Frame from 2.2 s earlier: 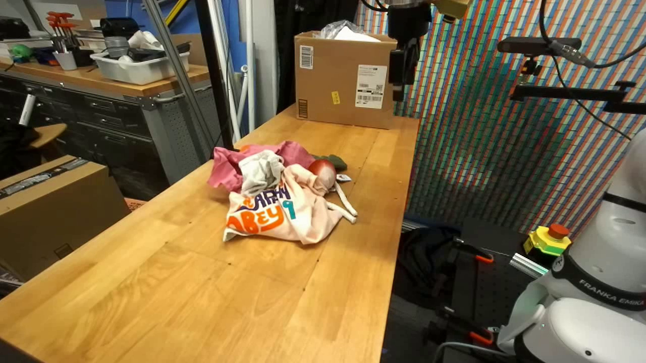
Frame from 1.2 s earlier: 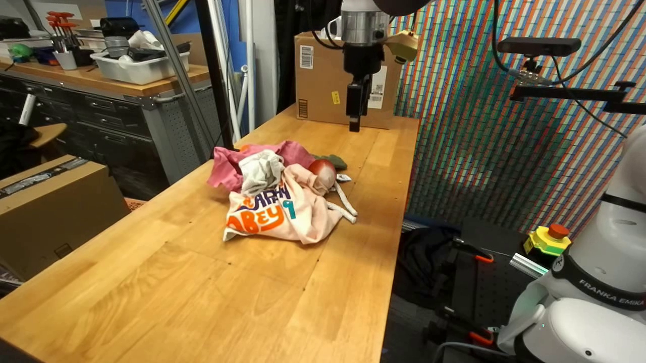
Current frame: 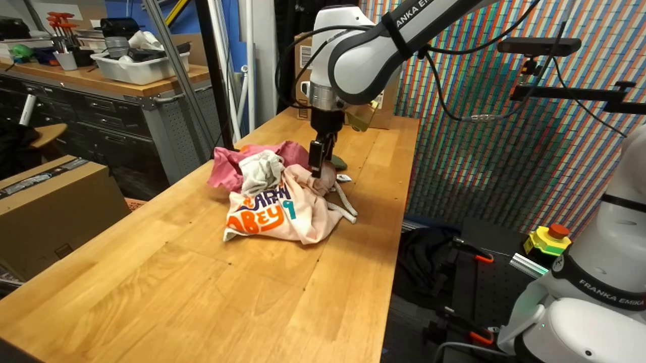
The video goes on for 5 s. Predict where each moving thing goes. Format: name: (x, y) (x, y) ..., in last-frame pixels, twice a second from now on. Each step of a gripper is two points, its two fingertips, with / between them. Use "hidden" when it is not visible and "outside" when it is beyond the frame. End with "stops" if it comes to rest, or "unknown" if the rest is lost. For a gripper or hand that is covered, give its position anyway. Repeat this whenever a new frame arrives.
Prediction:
red plush radish with green leaves: (326, 171) (327, 171) (329, 169) (329, 166) (330, 163) (332, 157) (338, 145) (343, 134) (359, 128) (379, 125) (384, 126)
thick white rope: (337, 202) (337, 200) (340, 198) (341, 193) (342, 189) (340, 184) (335, 180) (329, 177) stops
gripper: (327, 159)/(317, 176) (324, 156)/(314, 174) (335, 156)/(325, 174) (338, 152)/(329, 170) (338, 143)/(329, 160) (336, 153)/(331, 163) (334, 147)/(332, 150) (347, 128)/(345, 131) (363, 114)/(361, 116) (391, 116)/(388, 119) (401, 121)/(397, 124)

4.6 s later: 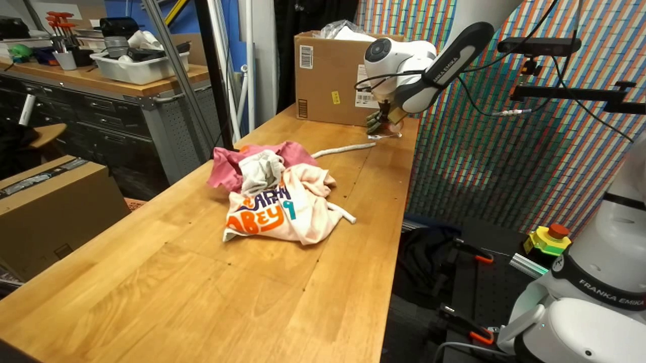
gripper: (395, 118)/(393, 121) (401, 121)/(396, 126) (395, 115)/(380, 129) (367, 99)/(349, 117) (344, 112)/(326, 132) (334, 136)/(320, 159) (320, 140)/(307, 164) (311, 140)/(299, 163) (301, 133)/(288, 155) (301, 137)/(288, 159) (298, 151)/(288, 172)

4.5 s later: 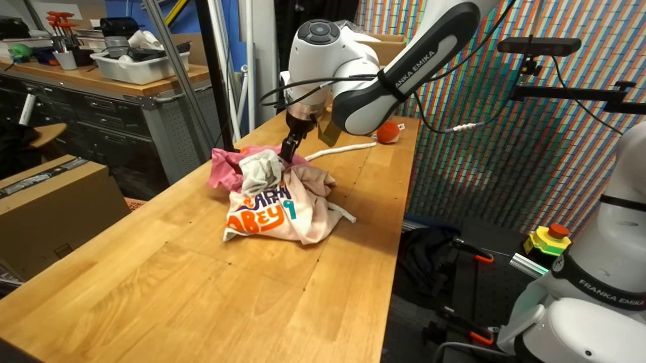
pink cloth: (255, 166) (254, 169) (253, 172) (253, 172) (256, 171) (261, 167) (270, 151) (278, 130) (284, 116) (291, 102) (291, 95)
gripper: (301, 138)/(288, 159) (298, 152)/(288, 173) (299, 156)/(290, 175) (300, 157)/(290, 175) (298, 157)/(290, 171) (298, 159)/(295, 163) (294, 136)/(293, 137) (297, 95)/(295, 96) (301, 74)/(299, 74) (304, 66)/(302, 67) (304, 59)/(302, 59)

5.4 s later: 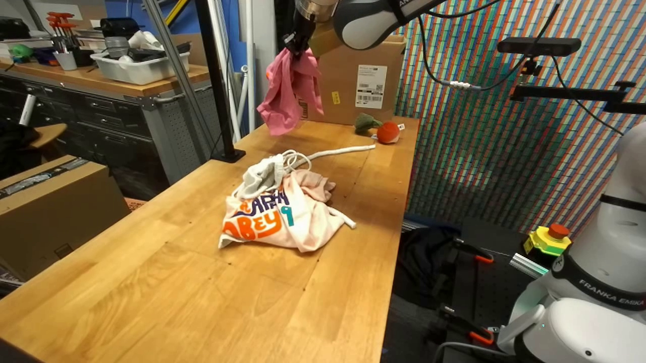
pink cloth: (290, 91) (290, 92) (291, 94) (295, 122) stops
gripper: (298, 55)/(296, 56) (290, 55)/(288, 56) (296, 56)/(293, 58) (300, 52)/(285, 63) (295, 58)/(277, 77) (302, 81)/(288, 104) (321, 104)/(312, 131) (325, 136)/(327, 161) (318, 161)/(322, 185) (310, 173)/(307, 199) (310, 190)/(306, 218)

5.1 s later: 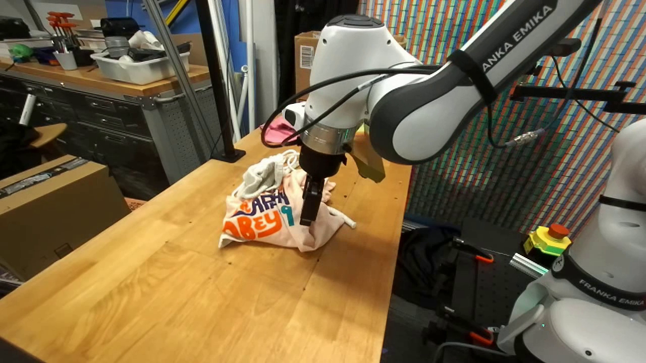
peach printed T-shirt: (284, 215) (284, 215) (284, 214) (285, 213) (283, 209) (280, 205) (278, 200) (273, 184) (268, 166) (263, 169) (257, 178)
gripper: (308, 193)/(305, 223) (303, 198)/(301, 230) (301, 194)/(297, 226) (299, 197)/(295, 229) (297, 199)/(293, 223) (292, 205)/(291, 210) (286, 198)/(285, 201) (279, 163)/(278, 166) (275, 125)/(273, 128) (277, 102)/(276, 105) (269, 97)/(269, 100)

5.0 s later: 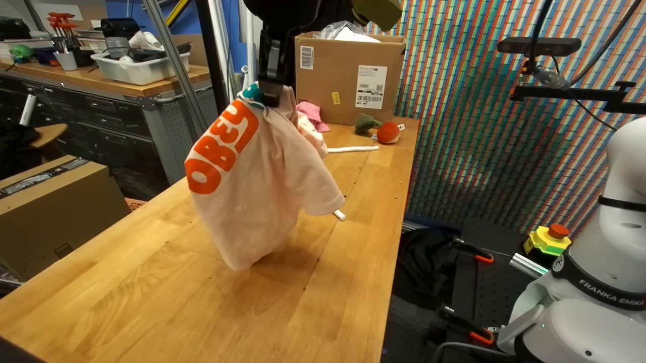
peach printed T-shirt: (257, 178) (230, 203) (139, 227) (116, 232) (104, 235) (115, 256) (134, 282) stops
gripper: (269, 97)/(269, 100) (239, 123)/(239, 127) (171, 140)/(168, 144) (129, 155)/(124, 159) (128, 159)/(123, 162) (141, 159)/(109, 175) (183, 144)/(134, 174) (234, 135)/(204, 161) (254, 146)/(230, 171) (259, 151)/(237, 176) (263, 156)/(244, 181)

